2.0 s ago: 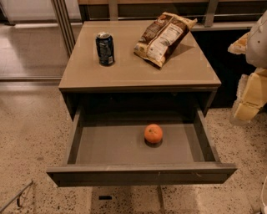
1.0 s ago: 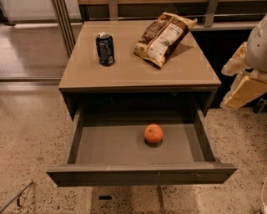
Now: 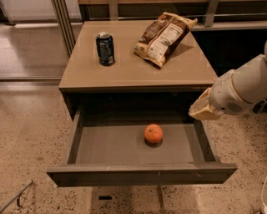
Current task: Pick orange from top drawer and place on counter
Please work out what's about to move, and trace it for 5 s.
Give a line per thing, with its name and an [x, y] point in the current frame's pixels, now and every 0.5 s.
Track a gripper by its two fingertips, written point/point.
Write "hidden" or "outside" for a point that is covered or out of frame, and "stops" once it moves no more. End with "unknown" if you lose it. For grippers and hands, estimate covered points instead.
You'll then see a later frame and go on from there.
robot gripper: [191, 116]/[190, 111] [182, 130]/[180, 126] [181, 132]/[179, 127] [176, 140]/[178, 127] [171, 149]/[176, 127] [169, 161]/[179, 118] [170, 161]/[178, 115] [166, 159]/[176, 112] [164, 155]/[173, 111] [165, 148]/[170, 106] [172, 139]/[173, 97]

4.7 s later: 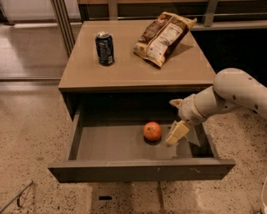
robot gripper: [167, 144]/[170, 102] [174, 137]/[174, 95] [177, 141]/[176, 97] [174, 151]/[174, 104] [171, 156]/[173, 107] [170, 155]/[171, 106] [165, 150]/[166, 107] [162, 146]/[164, 111] [161, 149]/[165, 111] [158, 151]/[164, 110] [154, 149]/[161, 111]

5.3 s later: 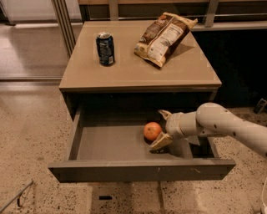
orange: [153, 131] [152, 130] [151, 130] [149, 128] [145, 125] [146, 117] [146, 110] [152, 88] [156, 67] [158, 65] [166, 60]
robot gripper: [151, 148]/[159, 111] [149, 145]/[156, 114] [147, 142]/[152, 117] [145, 139]/[149, 118] [141, 137]/[144, 115] [141, 130]/[145, 108] [141, 124]/[145, 101] [144, 101]/[151, 79] [147, 82]/[154, 59] [150, 79]/[157, 57] [157, 73]/[165, 51]

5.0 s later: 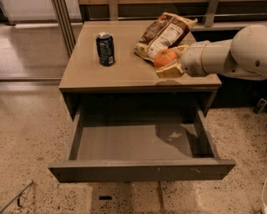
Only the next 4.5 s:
orange: [166, 60] [174, 55] [182, 50] [183, 51] [182, 54] [181, 58] [180, 62] stops
robot gripper: [157, 73]/[165, 51] [163, 66]/[172, 47] [170, 59]/[180, 42] [171, 59]/[181, 45] [171, 62]/[180, 48] [170, 65]/[179, 52] [169, 69]/[179, 56] [169, 72]/[179, 58] stops

